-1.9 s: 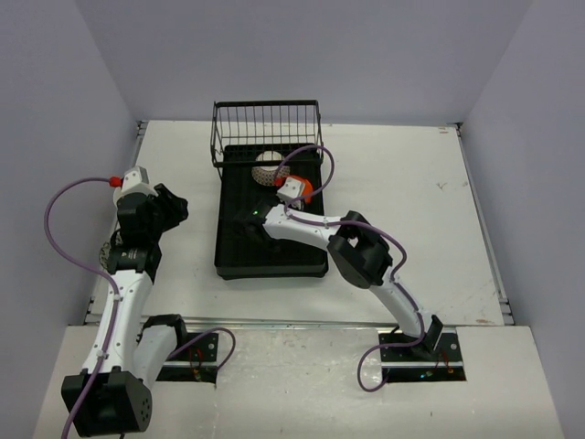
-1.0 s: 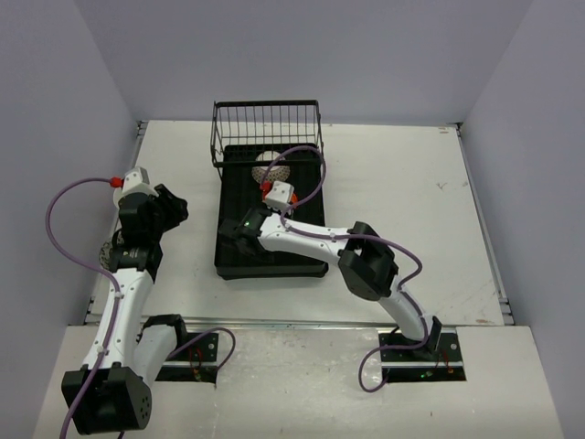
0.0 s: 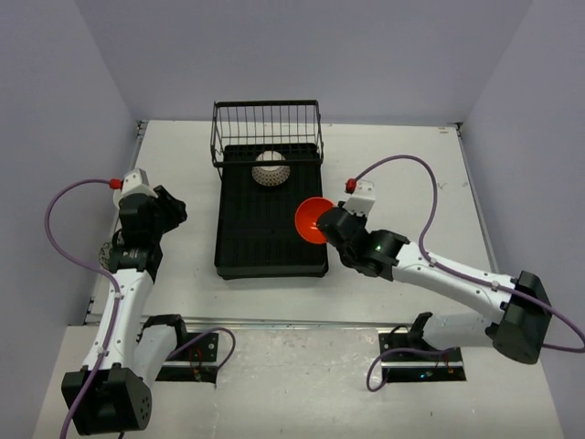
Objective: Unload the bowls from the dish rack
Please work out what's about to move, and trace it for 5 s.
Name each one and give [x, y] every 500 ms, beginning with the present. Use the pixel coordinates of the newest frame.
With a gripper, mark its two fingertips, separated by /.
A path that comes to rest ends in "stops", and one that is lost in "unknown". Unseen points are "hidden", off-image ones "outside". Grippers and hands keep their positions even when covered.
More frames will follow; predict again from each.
orange bowl: [315, 220] [394, 191] [409, 211] [420, 218] [427, 220] stops
robot's left gripper: [171, 209]/[182, 203] [171, 206]/[183, 200] [168, 191]/[180, 185] [173, 192]/[185, 187] [176, 193]/[188, 188] [183, 194]/[190, 191] [189, 186]/[189, 186] [187, 186]/[187, 186] [193, 200]/[193, 200] [198, 204]/[198, 204] [198, 203]/[198, 203]
robot's right gripper: [337, 221]/[339, 221] [407, 201]/[408, 202] [424, 224]/[426, 226] [436, 235]/[437, 236] [435, 231]/[443, 238] [421, 201]/[421, 201] [303, 204]/[303, 204] [293, 210]/[293, 210] [283, 205]/[283, 205] [266, 169]/[266, 169] [269, 155]/[269, 155]

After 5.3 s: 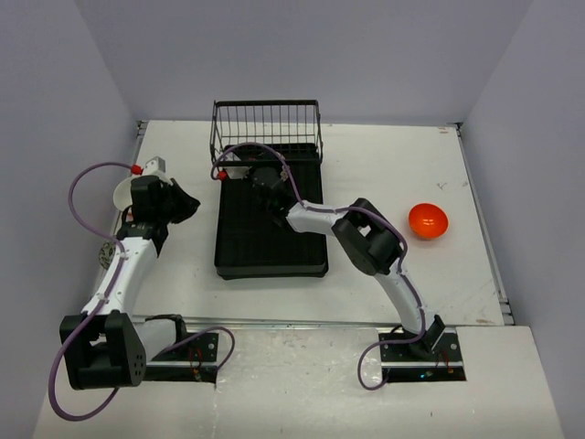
white bowl with brown lattice pattern: [271, 168] [271, 169] [271, 171] [271, 190] [270, 208] [269, 222] [271, 231] stops
robot's left gripper: [198, 201]/[198, 201] [200, 203]/[200, 203] [203, 207]/[203, 207] [204, 208]/[204, 208] [196, 199]/[201, 197] [200, 211]/[210, 207] [214, 221]/[222, 218] [236, 209]/[242, 205] [231, 218]/[242, 210] [234, 230]/[247, 221] [236, 231]/[250, 222]
robot's right gripper: [270, 149]/[270, 149] [270, 154]/[270, 154] [271, 161]/[271, 161] [267, 177]/[267, 177] [269, 198]/[269, 198] [265, 213]/[265, 213] [269, 221]/[269, 221] [263, 182]/[271, 177] [289, 250]/[305, 242] [291, 249]/[308, 247] [281, 242]/[302, 241]

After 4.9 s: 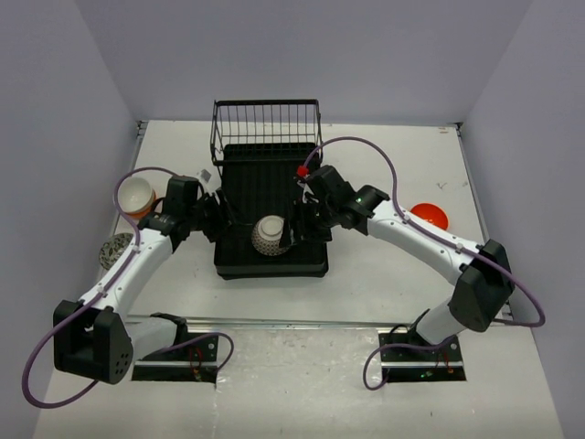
robot's left gripper: [236, 231]/[250, 222] [236, 229]/[250, 220] [235, 229]/[248, 220] [235, 229]/[248, 220] [234, 231]/[248, 223] [234, 236]/[248, 227] [235, 235]/[249, 227] [236, 236]/[251, 227] [239, 235]/[253, 226] [247, 235]/[261, 227] [247, 235]/[266, 223]
robot's right gripper: [281, 245]/[301, 244] [279, 229]/[300, 231] [283, 220]/[302, 224] [282, 232]/[300, 236] [283, 230]/[300, 235] [280, 220]/[298, 226] [277, 225]/[295, 230] [279, 226]/[285, 228] stops

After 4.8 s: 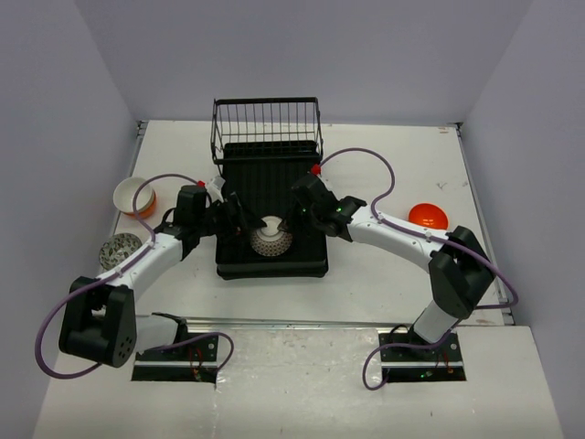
robot's right gripper: [281, 227]/[283, 228] [282, 227]/[284, 228] [282, 228]/[284, 229] [283, 228]/[286, 229] [285, 227]/[293, 230] [288, 226]/[296, 228] [292, 241]/[298, 243] [288, 242]/[294, 243] stops

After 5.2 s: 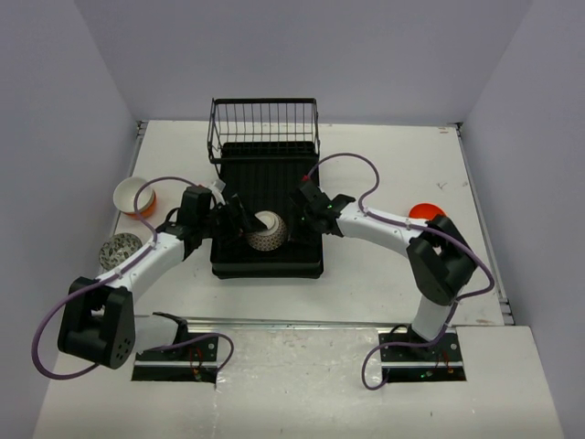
white bowl with brown lattice pattern: [266, 230] [266, 230] [267, 230] [268, 230] [269, 230] [269, 230] [261, 233] [252, 237] [242, 243] stops
robot's left gripper: [247, 239]/[266, 227] [244, 239]/[263, 226] [242, 235]/[262, 222] [233, 214]/[254, 202] [216, 215]/[221, 212] [209, 231]/[209, 231] [198, 225]/[198, 225] [209, 221]/[209, 221] [209, 224]/[209, 224] [210, 216]/[210, 216] [227, 223]/[227, 223]
robot's right gripper: [287, 242]/[292, 244] [291, 229]/[298, 231] [277, 221]/[293, 225] [281, 225]/[288, 226] [292, 228]/[292, 228] [297, 222]/[297, 222] [294, 221]/[294, 221] [255, 220]/[255, 220] [266, 224]/[277, 224] [261, 237]/[274, 236] [258, 241]/[277, 243]

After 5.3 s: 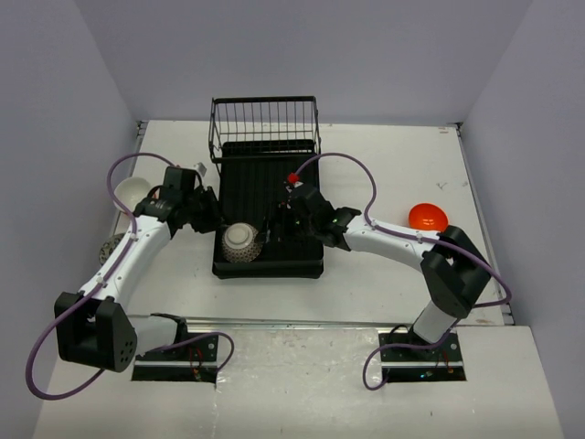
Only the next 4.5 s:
robot's left gripper: [226, 225]/[230, 223] [219, 230]/[235, 224] [218, 238]/[230, 233] [213, 236]/[224, 232] [212, 235]/[221, 232] [212, 235]/[221, 232] [212, 235]/[221, 231] [211, 235]/[225, 231] [211, 234]/[223, 230] [207, 231]/[219, 227]
robot's right gripper: [256, 240]/[279, 243] [259, 245]/[282, 248] [261, 245]/[285, 249] [262, 244]/[285, 248] [252, 240]/[274, 243] [239, 239]/[259, 243] [236, 241]/[255, 245] [239, 241]/[253, 246] [242, 242]/[251, 246] [238, 237]/[244, 240]

